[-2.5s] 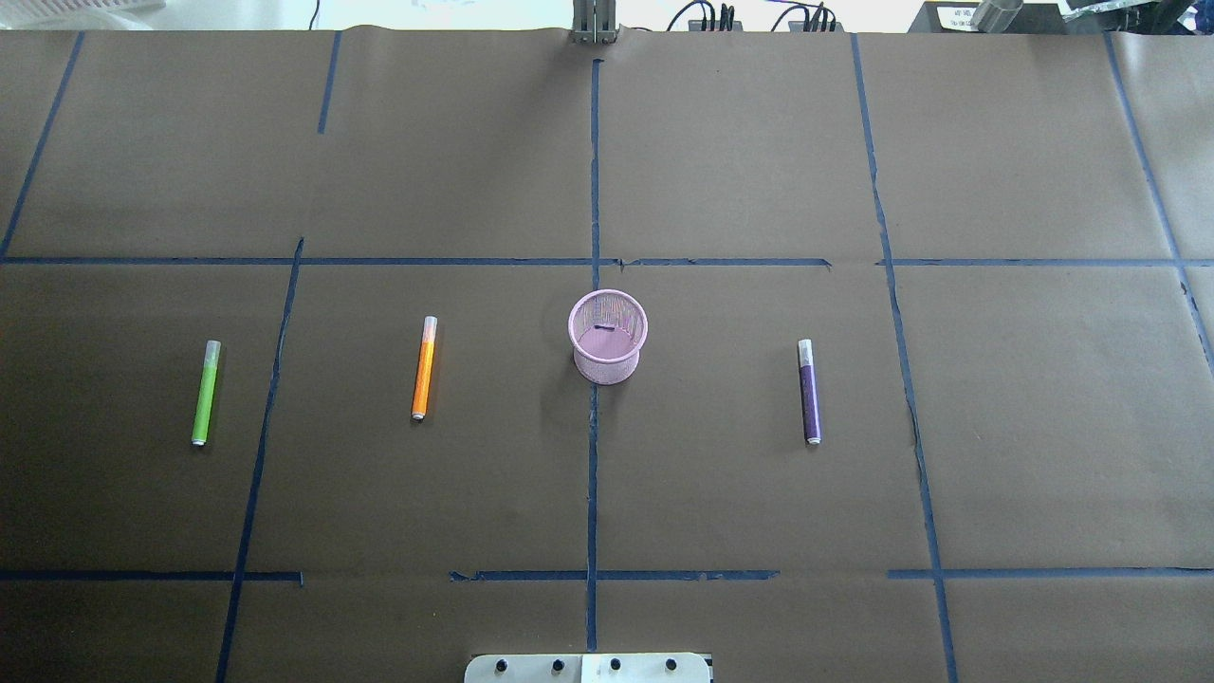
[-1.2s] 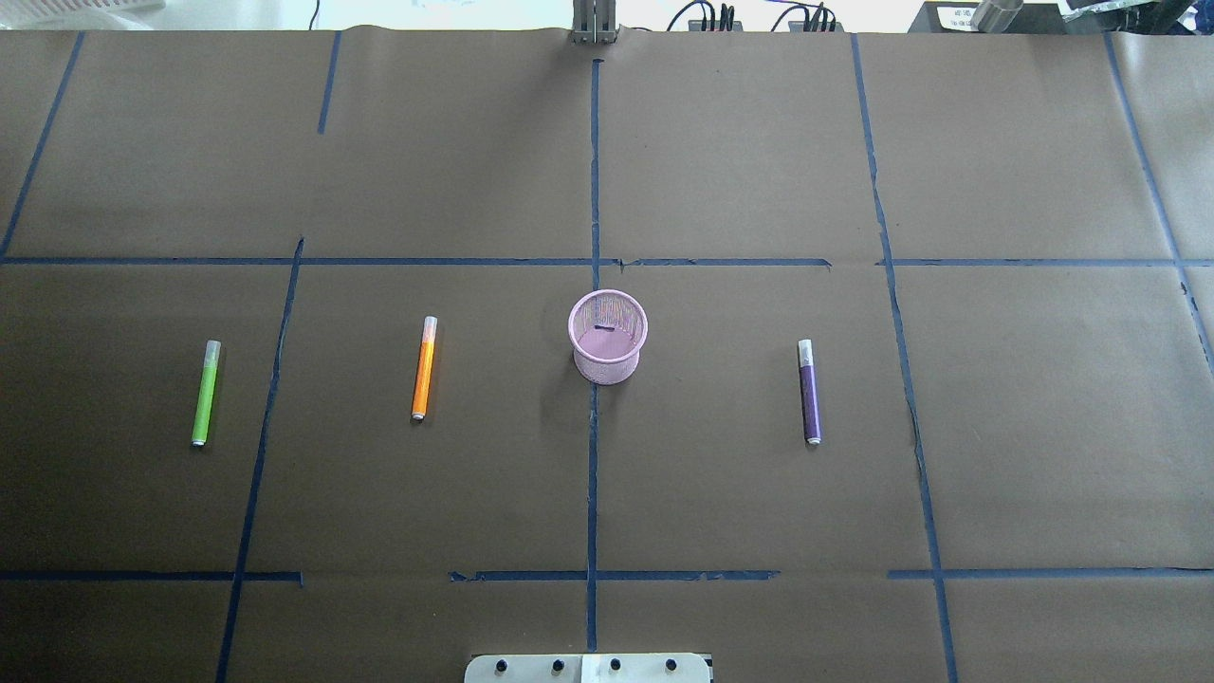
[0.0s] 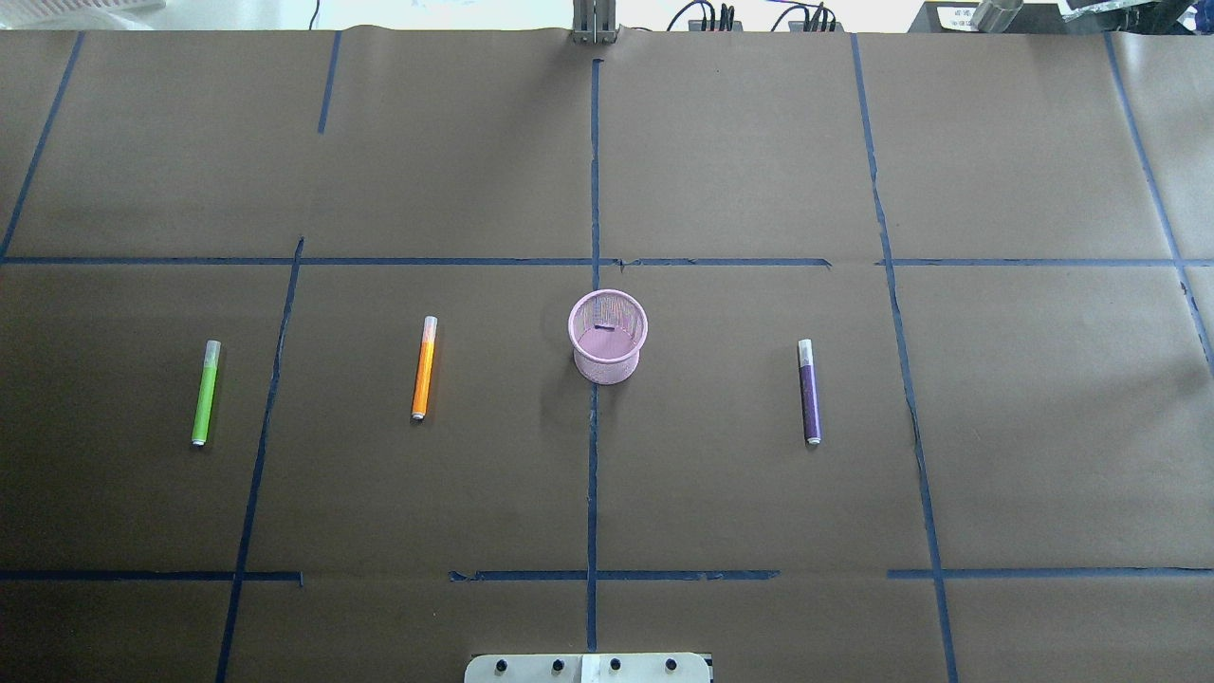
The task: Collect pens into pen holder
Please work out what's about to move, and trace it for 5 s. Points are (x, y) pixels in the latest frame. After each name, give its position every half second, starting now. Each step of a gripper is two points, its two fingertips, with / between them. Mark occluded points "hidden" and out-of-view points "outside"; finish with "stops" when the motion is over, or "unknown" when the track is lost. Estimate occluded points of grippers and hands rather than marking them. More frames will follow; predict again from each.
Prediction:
yellow pen: hidden hidden hidden hidden hidden (1212, 243) (1121, 184) (1028, 150) (795, 146) (666, 222) (633, 275)
robot's left gripper: outside outside outside outside outside outside outside outside outside/(8, 301) outside/(18, 293) outside/(23, 289)
robot's right gripper: outside outside outside outside outside (1208, 242)/outside (1117, 168)/(1128, 166) (957, 120)/(969, 120) (777, 128)/(790, 129) (671, 191)/(684, 193) (624, 257)/(638, 259)

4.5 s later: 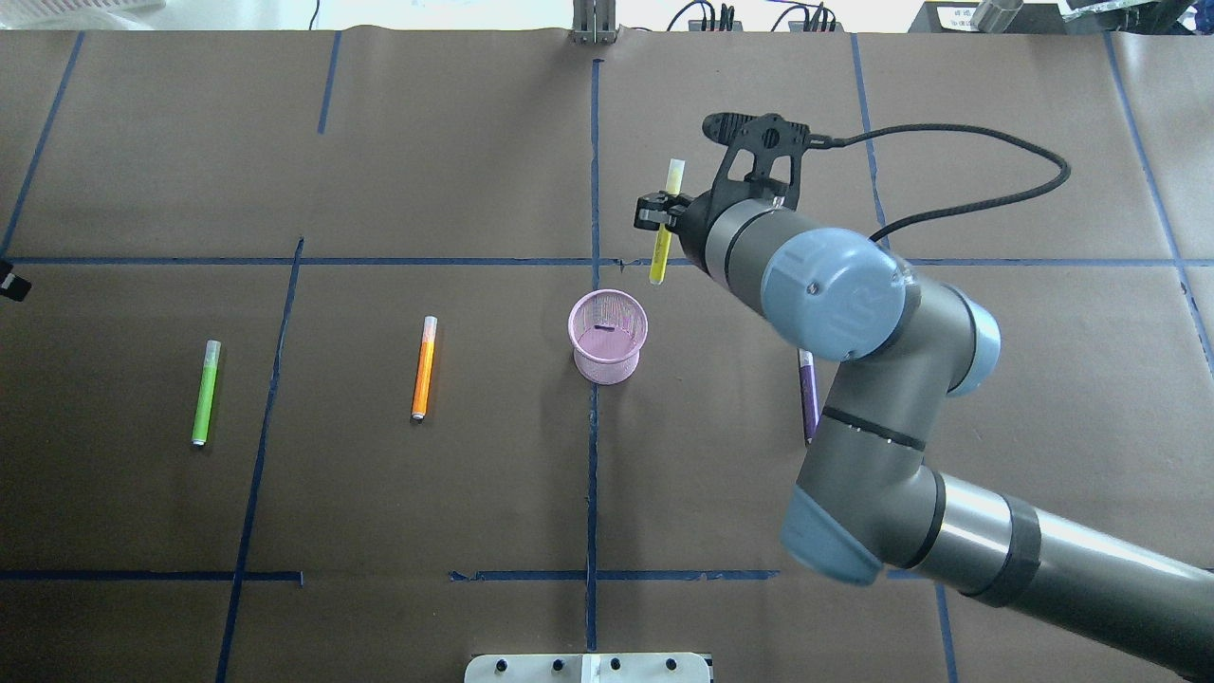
yellow pen: (666, 222) (633, 275) (611, 317) (610, 329) stops
robot's left gripper: outside/(18, 293) outside/(23, 289) outside/(23, 288) outside/(25, 288) outside/(66, 304) (92, 342)/(169, 338) (150, 363)/(220, 355) (175, 378)/(232, 373) (184, 380)/(228, 376) (188, 381)/(224, 378) (201, 380)/(214, 379)
robot's right gripper: (671, 191)/(684, 193) (624, 257)/(638, 259) (617, 283)/(631, 284) (603, 288)/(654, 289) (618, 273)/(694, 277) (709, 228)/(786, 228) (832, 203)/(907, 191) (858, 203)/(932, 190) stops

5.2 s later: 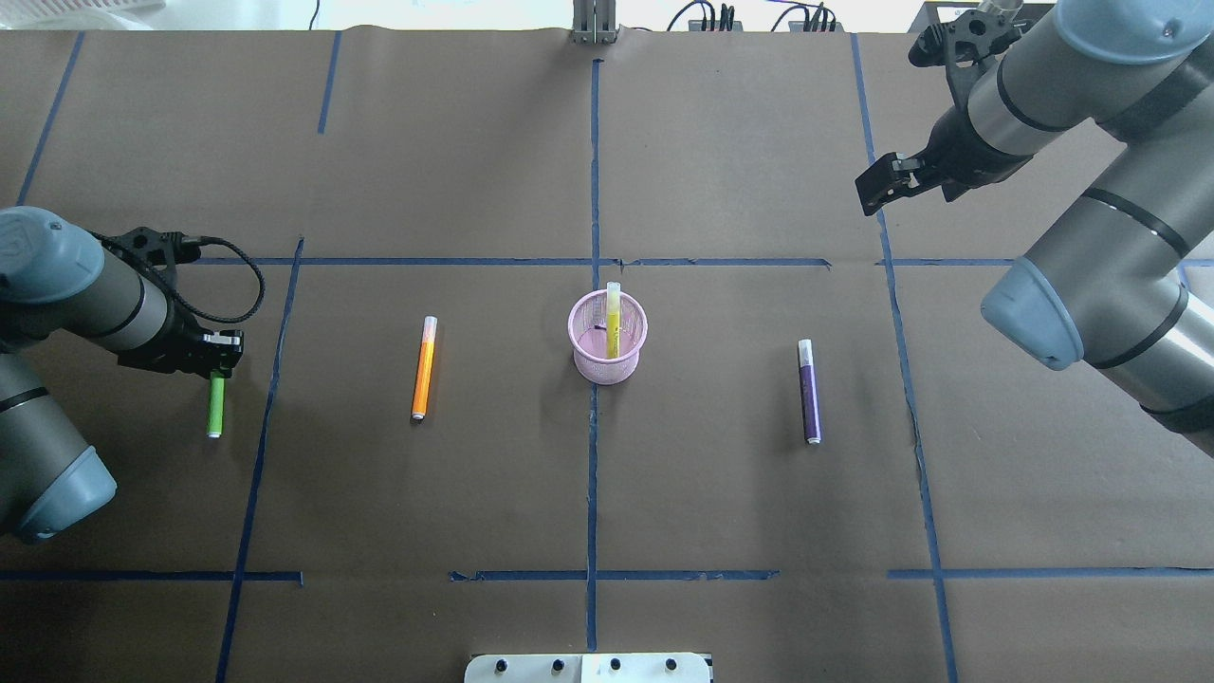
green pen: (218, 385) (271, 324) (400, 241) (500, 223) (551, 241) (588, 282) (605, 320) stops
robot's left gripper: (209, 375)/(223, 374) (262, 314)/(276, 314) (380, 210)/(394, 209) (494, 200)/(508, 199) (561, 225)/(576, 224) (581, 258)/(596, 258) (571, 276)/(626, 274) (532, 307)/(610, 310) (445, 311)/(518, 323) (414, 312)/(487, 326) (414, 312)/(487, 325)
robot's right gripper: (866, 208)/(940, 195) (868, 210)/(943, 197) (878, 218)/(949, 205) (881, 220)/(952, 207) (883, 221)/(955, 208) (884, 222)/(955, 209) (884, 223)/(955, 210) (859, 239)/(932, 235) (793, 322)/(862, 324) (783, 368)/(837, 369) (795, 374)/(835, 374)

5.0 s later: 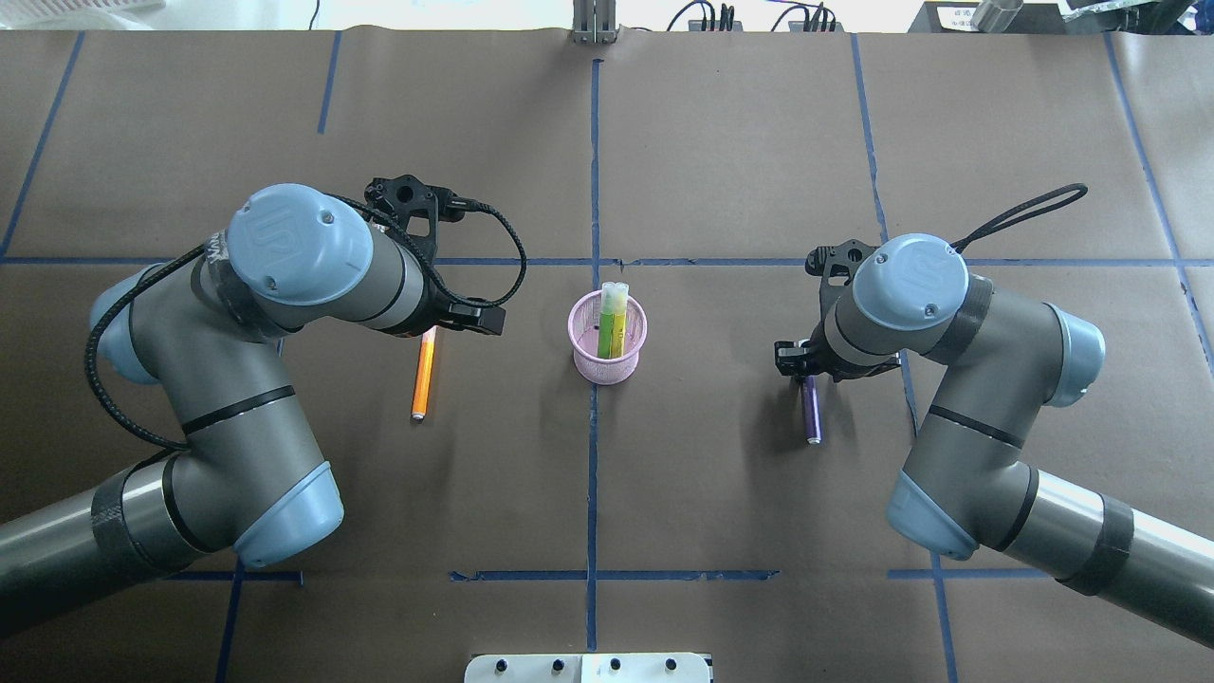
purple pen: (810, 391) (809, 389) (805, 378) (785, 321) (736, 230) hidden hidden (624, 296) hidden (622, 332) (622, 332)
robot's left gripper: (414, 312)/(487, 325) (413, 311)/(486, 324) (411, 312)/(484, 325) (400, 316)/(472, 331) (382, 320)/(452, 337) (379, 318)/(449, 336) (376, 311)/(446, 328) (376, 309)/(447, 326) (376, 310)/(447, 326) (382, 318)/(449, 329) (405, 325)/(448, 330)
robot's right gripper: (795, 374)/(835, 374) (800, 377)/(825, 377) (796, 368)/(809, 368) (780, 298)/(794, 299) (739, 209)/(754, 212) (658, 191)/(674, 195) (615, 242)/(630, 246) (619, 278)/(635, 281) (599, 273)/(657, 284) (656, 242)/(735, 252) (709, 217)/(790, 224)

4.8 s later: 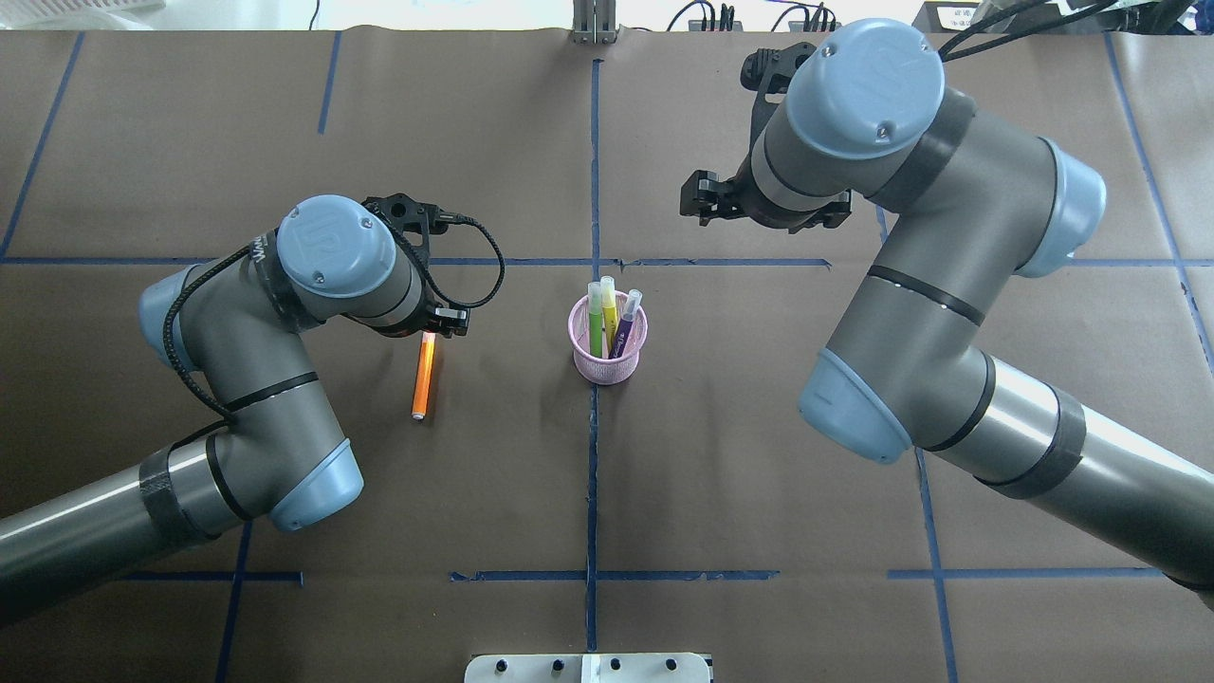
orange pen: (425, 368) (425, 368) (425, 368) (422, 372) (432, 333) (451, 245) (501, 241) (544, 262) (564, 277) (590, 321) (592, 324)
robot's left gripper: (395, 322)/(450, 330) (410, 330)/(448, 334) (410, 340)/(444, 344) (421, 349)/(434, 351) (426, 331)/(439, 332) (440, 234)/(454, 231) (481, 216)/(495, 210) (523, 240)/(536, 232) (546, 257)/(559, 250) (553, 276)/(571, 267) (538, 301)/(604, 284)
robot's right gripper: (700, 220)/(781, 227) (712, 217)/(793, 223) (715, 218)/(797, 225) (716, 218)/(798, 225) (715, 218)/(797, 224) (726, 218)/(808, 224) (744, 216)/(826, 220) (749, 216)/(831, 220) stops

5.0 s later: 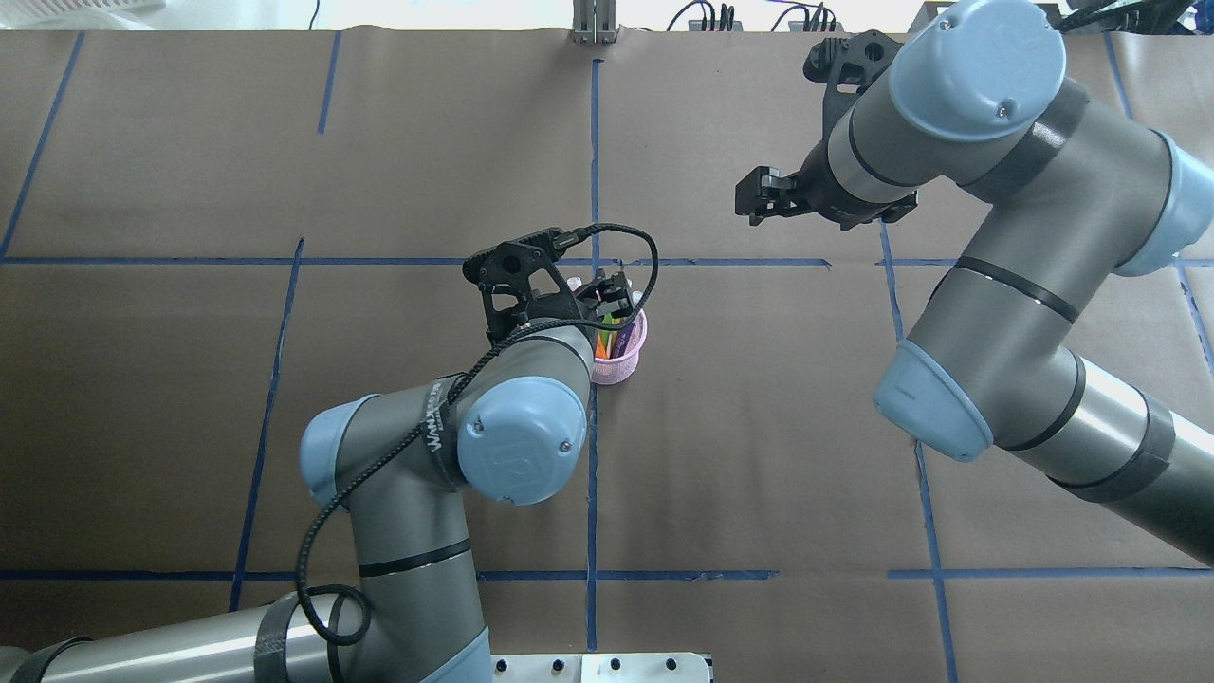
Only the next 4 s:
robot's left gripper: (538, 301)/(604, 284) (458, 318)/(534, 318) (326, 272)/(402, 290) (110, 209)/(178, 245) outside outside outside outside outside
robot's right gripper: (755, 218)/(838, 222) (779, 229)/(861, 227) (870, 232)/(948, 218) (1039, 231)/(1111, 205) outside outside outside stops

